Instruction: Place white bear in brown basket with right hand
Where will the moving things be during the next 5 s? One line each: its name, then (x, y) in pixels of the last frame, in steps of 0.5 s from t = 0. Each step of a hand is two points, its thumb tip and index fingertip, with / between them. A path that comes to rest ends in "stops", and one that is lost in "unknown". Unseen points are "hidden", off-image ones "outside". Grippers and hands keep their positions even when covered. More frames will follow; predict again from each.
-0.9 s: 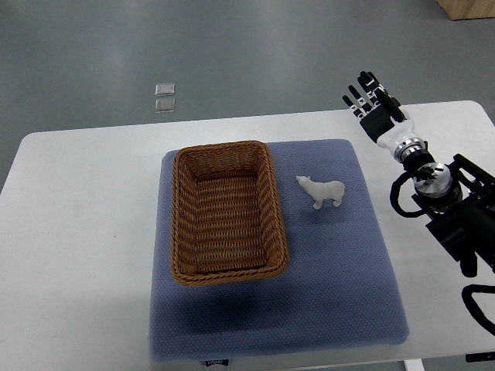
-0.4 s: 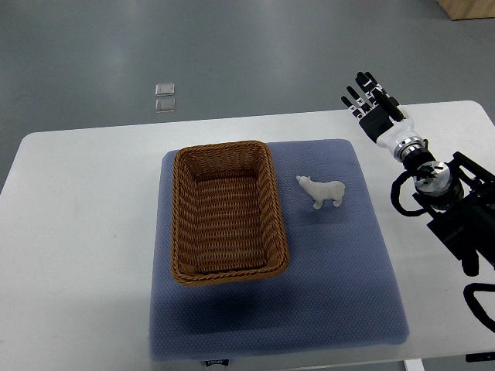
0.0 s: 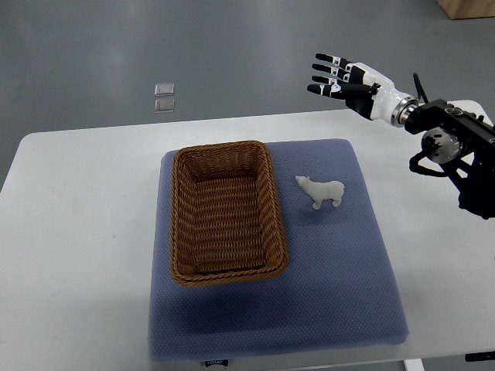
white toy bear: (321, 192) (321, 192) (321, 192) (321, 192) (303, 176) (273, 150) (233, 157) (209, 195) (211, 211) (211, 215) (210, 215)
right robot hand: (326, 90)/(316, 56) (333, 139)/(305, 99) (329, 179)/(300, 139) (324, 201)/(302, 166) (305, 190)/(287, 159) (275, 162)/(260, 134) (235, 168)/(221, 141) (210, 206)/(196, 180) (211, 222)/(198, 197) (216, 217)/(192, 178) (259, 131)/(235, 89)

